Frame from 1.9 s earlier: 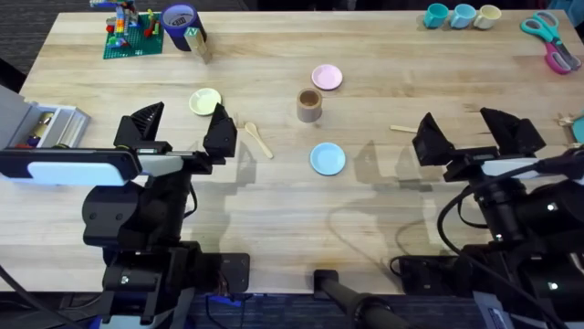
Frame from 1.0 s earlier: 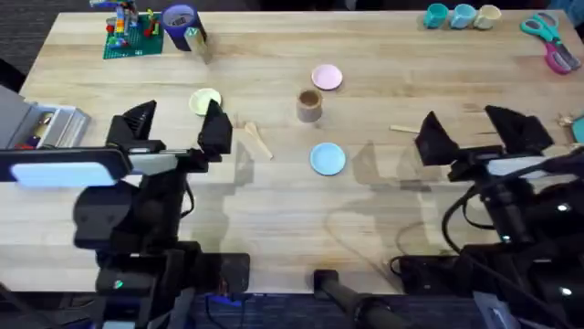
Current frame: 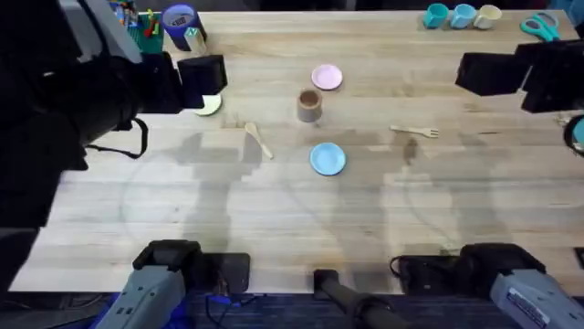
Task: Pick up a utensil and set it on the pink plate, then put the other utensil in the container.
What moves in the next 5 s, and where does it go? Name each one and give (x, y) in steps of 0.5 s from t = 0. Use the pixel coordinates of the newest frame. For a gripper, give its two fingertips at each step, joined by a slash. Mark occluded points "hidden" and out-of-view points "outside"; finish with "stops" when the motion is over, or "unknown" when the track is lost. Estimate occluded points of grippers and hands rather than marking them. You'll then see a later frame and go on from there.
left gripper: (149, 64)/(216, 62) (164, 89)/(229, 88) stops
right gripper: (460, 66)/(524, 57) (449, 86)/(509, 75) (431, 93)/(488, 90) (454, 79)/(503, 114) (439, 86)/(478, 124) (424, 94)/(453, 134) (416, 100)/(441, 139) (409, 105)/(432, 142) (403, 111)/(423, 146) (405, 117)/(417, 141) (408, 123)/(412, 134)

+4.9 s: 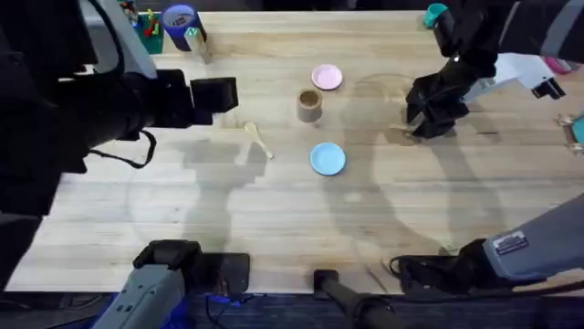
wooden fork: (415, 131) (414, 126) (399, 94) (383, 62) (371, 46) (361, 33) (349, 31) (340, 44) (332, 58) (327, 66) (328, 69)
right gripper: (408, 122)/(412, 134) (409, 125)/(411, 131) (394, 93)/(398, 97) (379, 61)/(386, 64) (368, 45)/(375, 47) (358, 33)/(365, 33) (345, 31)/(353, 31) (336, 44)/(343, 44) (328, 60)/(335, 60) (324, 67)/(331, 67) (324, 68)/(331, 68)

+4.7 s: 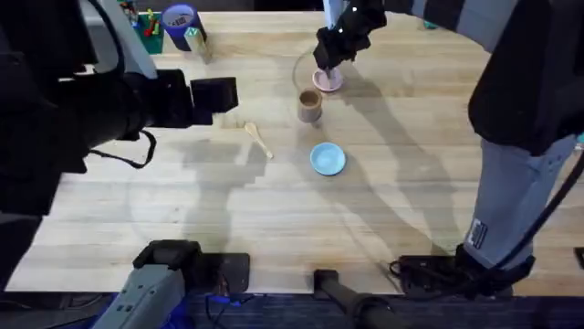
right gripper: (323, 69)/(330, 69) (325, 68)/(332, 68) (327, 68)/(334, 67) (327, 69)/(334, 69) (325, 78)/(331, 77) (324, 78)/(331, 76) (321, 76)/(333, 74) (318, 63)/(334, 59) (307, 50)/(347, 39) (312, 44)/(353, 31) outside

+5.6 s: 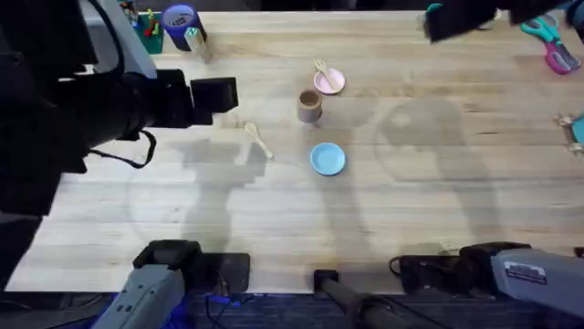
left gripper: (164, 87)/(229, 86) (164, 87)/(229, 86) (164, 87)/(229, 86) (164, 87)/(229, 86) (165, 87)/(230, 86) (173, 93)/(236, 86) (195, 116)/(254, 94) (214, 132)/(272, 109) (223, 142)/(272, 120) (228, 149)/(273, 130) (233, 148)/(270, 132)
right gripper: (429, 40)/(511, 22) (374, 79)/(391, 84) (367, 90)/(383, 80) (371, 82)/(382, 51) (368, 90)/(372, 54) stops

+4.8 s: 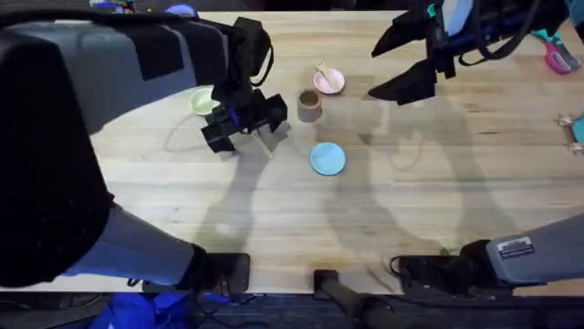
wooden spoon: (258, 140) (258, 140) (258, 140) (258, 140) (258, 139) (260, 127) (259, 93) (266, 66) (287, 47) (314, 34) (317, 18)
left gripper: (229, 150)/(273, 131) (240, 145)/(266, 134) (248, 141)/(262, 136) (251, 140)/(261, 136) (254, 139)/(260, 136) (256, 127)/(262, 126) (254, 92)/(262, 92) (262, 65)/(270, 66) (284, 45)/(292, 47) (312, 30)/(317, 34) (316, 13)/(319, 18)

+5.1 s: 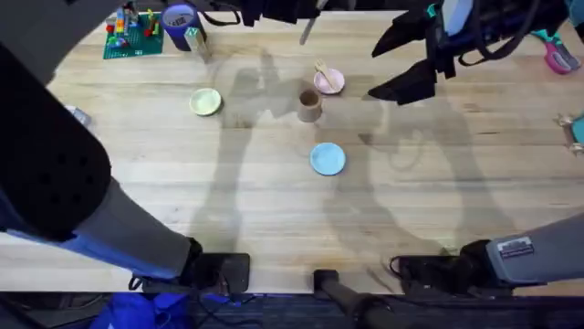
wooden spoon: (316, 15) (325, 37) (328, 42) (331, 50) (332, 60) (329, 70) (327, 79) (325, 83) (321, 88) (318, 92) (318, 94)
left gripper: (316, 9)/(318, 15) (323, 34)/(325, 41) (327, 39)/(329, 46) (331, 46)/(332, 52) (331, 57)/(332, 63) (329, 67)/(330, 74) (327, 76)/(328, 82) (325, 80)/(326, 86) (320, 85)/(321, 91) (316, 87)/(318, 95) (314, 86)/(318, 99)

